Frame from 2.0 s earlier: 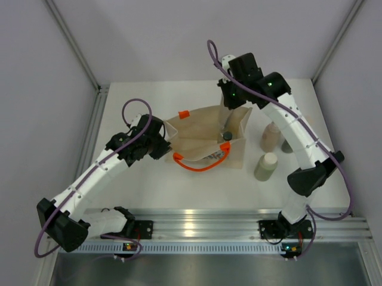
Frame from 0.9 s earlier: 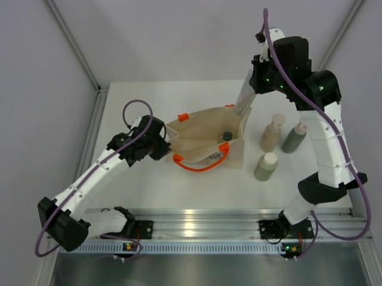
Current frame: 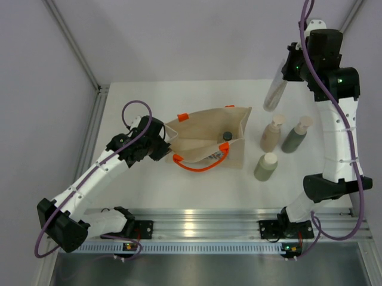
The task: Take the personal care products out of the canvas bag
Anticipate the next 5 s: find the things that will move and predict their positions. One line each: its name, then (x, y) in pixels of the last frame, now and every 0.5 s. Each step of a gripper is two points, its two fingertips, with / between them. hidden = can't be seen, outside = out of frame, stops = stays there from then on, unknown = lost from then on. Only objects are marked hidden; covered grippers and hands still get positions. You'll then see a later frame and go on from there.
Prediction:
silver squeeze tube: (276, 88) (265, 104) (258, 116) stops
robot's right gripper: (283, 69)/(284, 69) (268, 85)/(269, 85) (260, 102)/(265, 101) (247, 87)/(265, 85) (207, 130)/(223, 125) (213, 157)/(230, 153) (215, 147)/(234, 143) (217, 139)/(238, 135) (220, 145)/(240, 141) (219, 139)/(237, 137) (219, 139)/(235, 137)

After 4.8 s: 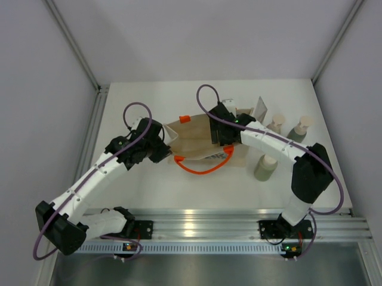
clear square bottle with dark cap: hidden hidden hidden hidden (218, 130) (225, 122) (246, 116) (283, 125) (288, 142) (289, 155) (289, 160)
robot's left gripper: (170, 153)/(171, 152) (171, 151)/(171, 151) (171, 151)/(171, 151) (170, 150)/(170, 150) (170, 149)/(171, 149) (171, 148)/(171, 148) (170, 148)/(170, 148) (171, 147)/(171, 147) (167, 150)/(177, 141) (157, 134)/(175, 119) (137, 111)/(161, 103)
robot's right gripper: (219, 139)/(236, 137) (216, 142)/(232, 138) (213, 143)/(228, 136) (208, 132)/(223, 123) (210, 128)/(226, 119) (220, 118)/(238, 109) (242, 108)/(264, 102) (281, 114)/(305, 113) (291, 137)/(312, 141) (288, 142)/(306, 148) (284, 153)/(302, 158)

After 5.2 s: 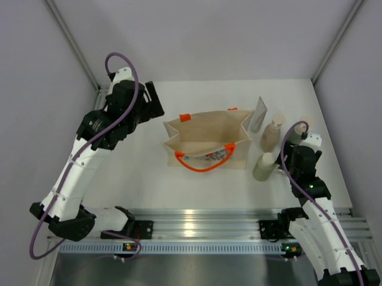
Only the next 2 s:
robot's left gripper: (134, 112)/(158, 105) (116, 116)/(140, 106) (85, 136)/(112, 124) (77, 146)/(104, 135) (77, 147)/(104, 134)
robot's right gripper: (284, 153)/(302, 159) (298, 120)/(325, 128) (305, 133)/(337, 138) (313, 147)/(347, 152) (314, 149)/(347, 154)

